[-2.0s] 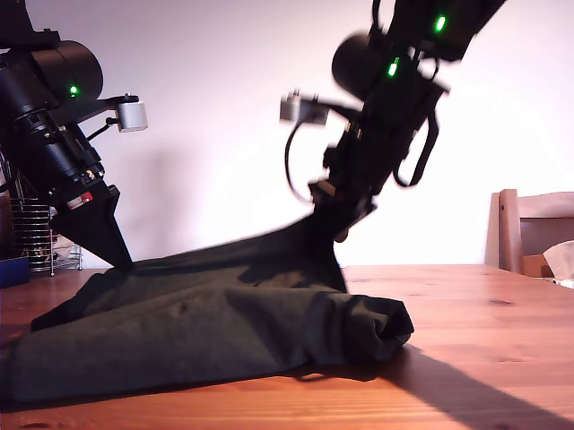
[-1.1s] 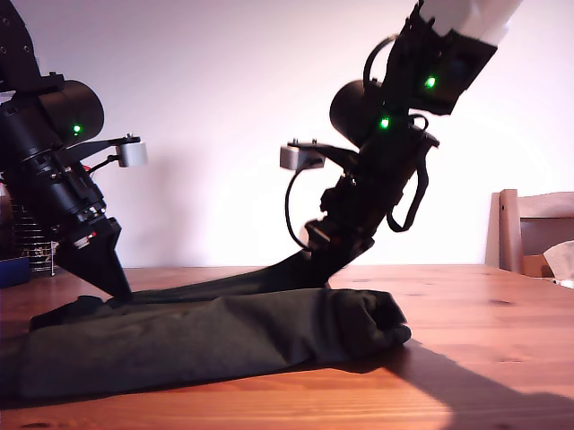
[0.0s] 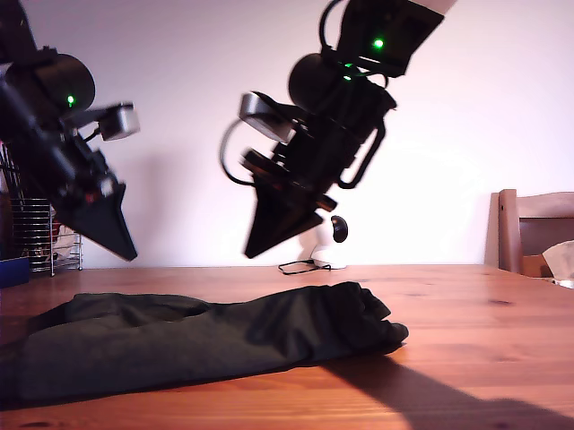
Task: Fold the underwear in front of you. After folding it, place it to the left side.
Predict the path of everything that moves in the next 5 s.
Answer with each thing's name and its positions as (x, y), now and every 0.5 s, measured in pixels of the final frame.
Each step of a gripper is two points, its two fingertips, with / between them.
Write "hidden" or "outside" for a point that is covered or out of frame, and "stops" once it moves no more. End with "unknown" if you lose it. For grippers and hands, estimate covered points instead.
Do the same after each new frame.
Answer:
dark olive underwear: (197, 340) (197, 340) (197, 340) (187, 348) (184, 360) (199, 360) (199, 360) (199, 360) (200, 361) (201, 362) (176, 363)
left gripper: (135, 256)/(131, 260) (133, 279)/(128, 282) (121, 333)/(116, 335) (109, 336)/(103, 338) (137, 358)/(130, 360) (177, 368)/(168, 370) (207, 366)/(199, 368) (216, 358)/(209, 360) (230, 343)/(223, 345) (243, 329)/(238, 331) (189, 330)/(183, 332)
right gripper: (245, 254)/(250, 257) (229, 267)/(236, 271) (250, 303)/(257, 306) (310, 329)/(317, 331) (303, 316)/(309, 318) (283, 311)/(290, 313) (288, 305)/(295, 308) (311, 301)/(319, 305) (321, 318)/(329, 321) (332, 335)/(340, 337) (297, 323)/(305, 325)

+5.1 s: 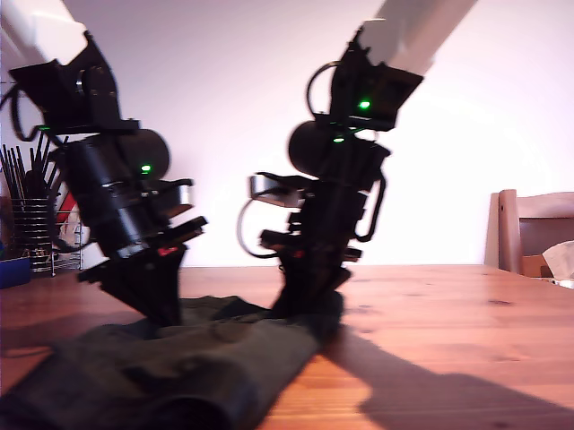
dark olive underwear: (170, 364) (159, 361) (170, 358) stops
left gripper: (178, 331)/(172, 332) (157, 329)/(151, 331) (160, 333)/(153, 335) (165, 306)/(160, 308) (171, 278)/(166, 281) (161, 283)/(157, 287) (148, 297)/(143, 301) (135, 310)/(129, 315) (138, 307)/(133, 313) stops
right gripper: (291, 321)/(298, 322) (272, 317)/(279, 319) (272, 314)/(279, 315) (264, 293)/(271, 296) (257, 273)/(263, 276) (253, 274)/(260, 279) (249, 280)/(257, 287) (246, 287)/(255, 295) (239, 315)/(271, 352) (226, 339)/(277, 400) (193, 351)/(244, 411)

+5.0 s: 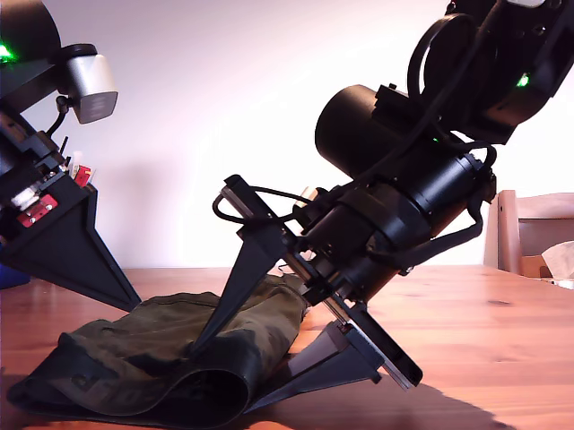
dark olive underwear: (171, 357) (162, 358) (169, 359) (190, 361) (211, 362) (239, 360) (274, 352) (311, 335) (318, 334) (315, 339) (314, 339)
left gripper: (141, 305)/(135, 311) (143, 295)/(138, 302) (147, 306)/(140, 313) (149, 334)/(141, 340) (151, 362)/(143, 366) (171, 384)/(162, 388) (211, 392)/(201, 396) (269, 353)/(260, 359) (274, 311)/(266, 316) (255, 326)/(247, 331) (208, 351)/(200, 356)
right gripper: (193, 351)/(244, 411) (211, 375)/(233, 403) (241, 371)/(252, 383) (281, 347)/(291, 360) (320, 323)/(330, 336) (368, 307)/(378, 316) (414, 288)/(424, 292) (427, 245)/(438, 247) (434, 245)/(446, 248) (428, 259)/(440, 261) (425, 262)/(437, 265)

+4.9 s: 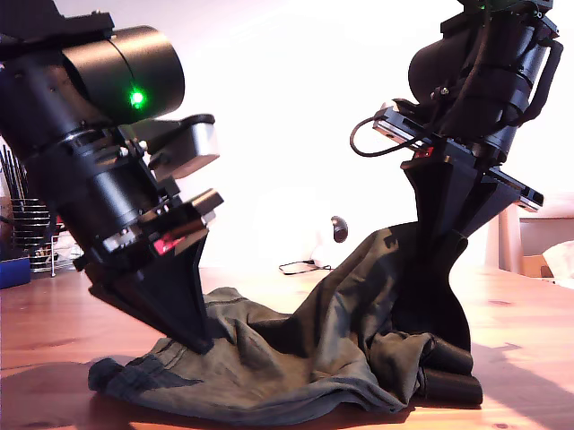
dark olive underwear: (314, 339) (314, 339) (284, 346) (254, 354) (241, 355) (239, 350) (236, 346) (234, 345) stops
left gripper: (212, 347)/(204, 352) (195, 369)/(187, 373) (204, 353)/(197, 355) (214, 336)/(208, 338) (210, 285)/(204, 289) (202, 242)/(195, 248) (206, 254)/(196, 268) (220, 281)/(200, 314) (234, 308)/(205, 360) (245, 326)/(210, 389) (254, 331)/(216, 393)
right gripper: (425, 262)/(437, 264) (425, 265)/(437, 268) (378, 280)/(389, 283) (330, 294)/(342, 298) (311, 298)/(323, 303) (313, 293)/(325, 297) (315, 286)/(326, 291) (310, 283)/(321, 288) (305, 280)/(316, 285) (301, 277)/(312, 283) (298, 276)/(309, 282)

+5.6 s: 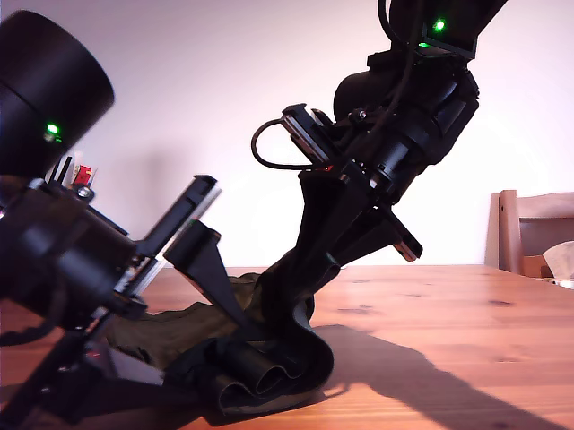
dark olive underwear: (230, 344) (231, 341) (236, 331) (240, 316) (229, 305) (214, 303) (197, 320) (186, 330) (184, 329) (182, 328) (178, 321)
left gripper: (264, 337)/(222, 398) (268, 348)/(243, 388) (264, 327)/(251, 349) (256, 273)/(241, 285) (222, 244)/(209, 256) (169, 237)/(158, 248) (139, 279)/(126, 291) (123, 300)/(109, 315) (127, 288)/(113, 311) (131, 276)/(118, 307) (126, 264)/(112, 296)
right gripper: (294, 274)/(306, 280) (294, 274)/(306, 280) (319, 278)/(331, 283) (365, 273)/(377, 278) (339, 223)/(349, 229) (295, 213)/(304, 219) (265, 245)/(273, 251) (243, 266)/(253, 272) (234, 267)/(251, 274) (224, 268)/(249, 276) (215, 250)/(239, 260)

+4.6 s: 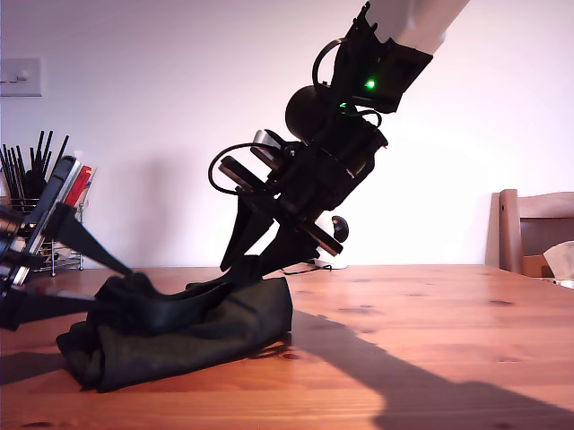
dark olive underwear: (181, 328) (177, 319) (174, 317) (174, 320) (174, 322) stops
left gripper: (132, 273)/(118, 306) (120, 263)/(105, 294) (107, 261)/(92, 292) (91, 260)/(77, 291) (96, 243)/(87, 260) (179, 214)/(176, 221) (188, 233)/(185, 239) (182, 260)/(178, 265) (178, 278)/(174, 284) (188, 290)/(183, 295) (197, 320)/(192, 325)
right gripper: (222, 269)/(248, 277) (213, 245)/(236, 255) (207, 228)/(229, 242) (212, 223)/(235, 238) (219, 221)/(243, 236) (252, 230)/(261, 237) (261, 230)/(267, 235) (263, 228)/(269, 233) (262, 227)/(267, 231) (255, 227)/(260, 231) (255, 227)/(260, 231)

